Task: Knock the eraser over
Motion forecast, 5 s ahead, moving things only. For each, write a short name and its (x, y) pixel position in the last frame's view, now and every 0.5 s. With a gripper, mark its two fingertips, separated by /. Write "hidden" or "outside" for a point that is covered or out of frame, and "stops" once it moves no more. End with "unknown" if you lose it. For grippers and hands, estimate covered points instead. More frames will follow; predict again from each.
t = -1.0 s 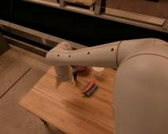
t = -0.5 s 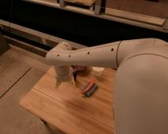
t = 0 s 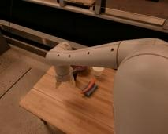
robot's right gripper: (59, 88)/(75, 86) (59, 88)/(75, 86) (59, 88)/(75, 86) (59, 88)/(75, 86) (59, 88)/(75, 86) (61, 84)/(77, 86) (67, 87)/(82, 92) (69, 87)/(84, 93) (73, 84)/(88, 89) (66, 76)/(81, 79) (68, 73)/(83, 75)

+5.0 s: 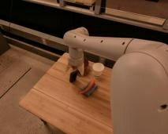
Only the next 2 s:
black eraser: (73, 77) (71, 76) (70, 74) (66, 74) (62, 75)
robot's right gripper: (68, 73)/(83, 75) (64, 78)/(78, 80) (62, 75)/(77, 75) (60, 65)/(75, 64) (60, 65)/(75, 64)

